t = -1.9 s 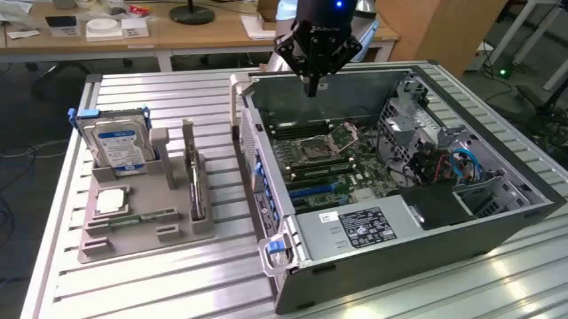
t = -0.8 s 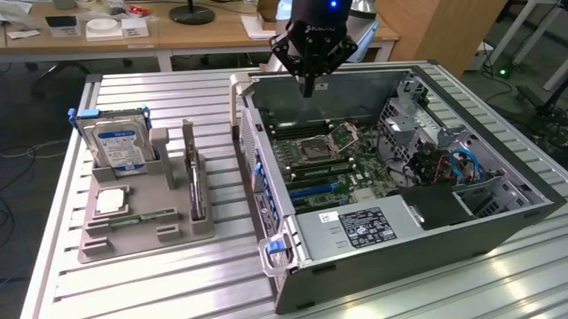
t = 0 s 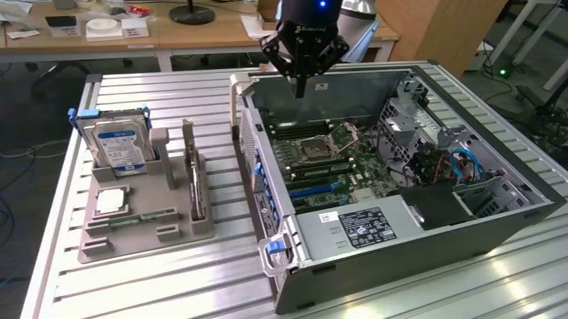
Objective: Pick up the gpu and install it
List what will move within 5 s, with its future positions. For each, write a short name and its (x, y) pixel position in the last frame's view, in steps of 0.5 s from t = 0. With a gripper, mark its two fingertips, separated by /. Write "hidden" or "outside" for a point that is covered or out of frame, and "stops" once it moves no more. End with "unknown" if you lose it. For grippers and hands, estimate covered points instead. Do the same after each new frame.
gripper: (297, 96)/(296, 96) (293, 96)/(292, 96) (289, 96)/(288, 96) (284, 97)/(284, 97) (280, 97)/(280, 98) (277, 98)/(276, 98) (272, 98)/(272, 98) (268, 99)/(268, 99) (263, 99)/(263, 99) (256, 100)/(256, 100) (243, 102)/(243, 102)

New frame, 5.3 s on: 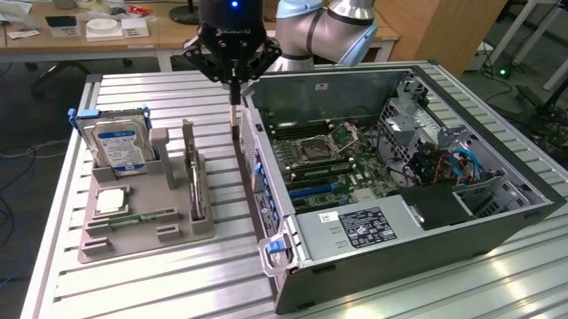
gripper: (234, 103)/(234, 103) (219, 104)/(219, 104) (203, 106)/(203, 106) (187, 107)/(187, 107) (181, 108)/(181, 108) (181, 108)/(181, 108) (181, 108)/(181, 108) (184, 108)/(179, 108) (190, 107)/(172, 108) (196, 106)/(165, 108) (198, 107)/(162, 111)

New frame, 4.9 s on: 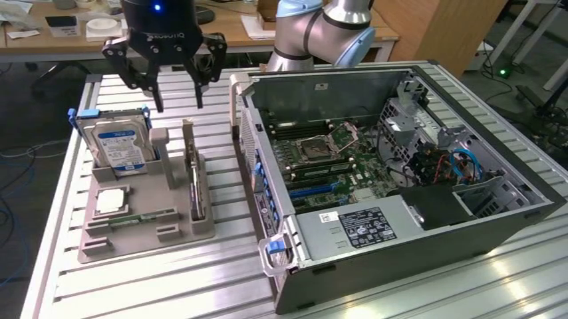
gripper: (198, 106)/(162, 110) (198, 111)/(163, 115) (198, 116)/(164, 120) (199, 122)/(165, 127) (201, 127)/(167, 132) (202, 134)/(169, 139) (204, 143)/(170, 148) (204, 147)/(171, 152) (206, 148)/(168, 154) (207, 151)/(170, 157) (210, 155)/(173, 161)

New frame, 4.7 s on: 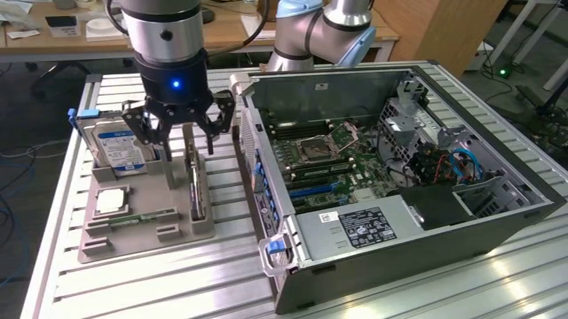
gripper: (209, 153)/(171, 159) (210, 156)/(173, 162) (210, 160)/(174, 166) (210, 164)/(175, 169) (211, 167)/(176, 173) (212, 171)/(177, 177) (212, 173)/(177, 179) (210, 174)/(177, 180) (209, 177)/(176, 183) (210, 180)/(177, 186) (210, 183)/(178, 189)

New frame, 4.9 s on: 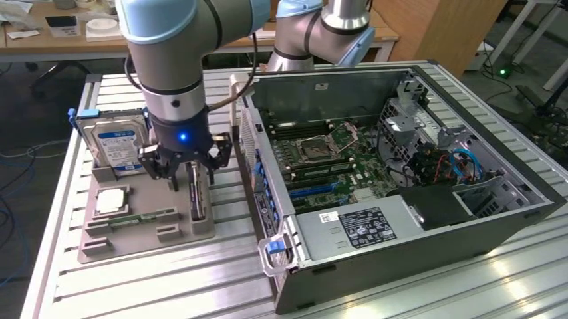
gripper: (210, 183)/(177, 189) (210, 186)/(178, 192) (210, 188)/(179, 194) (210, 188)/(179, 194) (207, 190)/(183, 194) (204, 191)/(186, 194) stops

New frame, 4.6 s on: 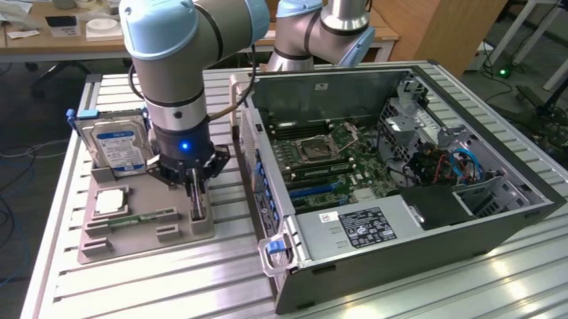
graphics card: (194, 184) (194, 183) (194, 181) (193, 179) (193, 177) (192, 174) (191, 171) (190, 167) (189, 158) (188, 150) (186, 141)
gripper: (201, 192)/(190, 194) (201, 192)/(190, 194) (201, 191)/(190, 193) (200, 187)/(189, 189) (199, 183)/(188, 185) (198, 178)/(187, 180) (198, 175)/(187, 177) (197, 171)/(186, 173) (196, 164)/(185, 165) (195, 154)/(183, 156) (193, 144)/(181, 146)

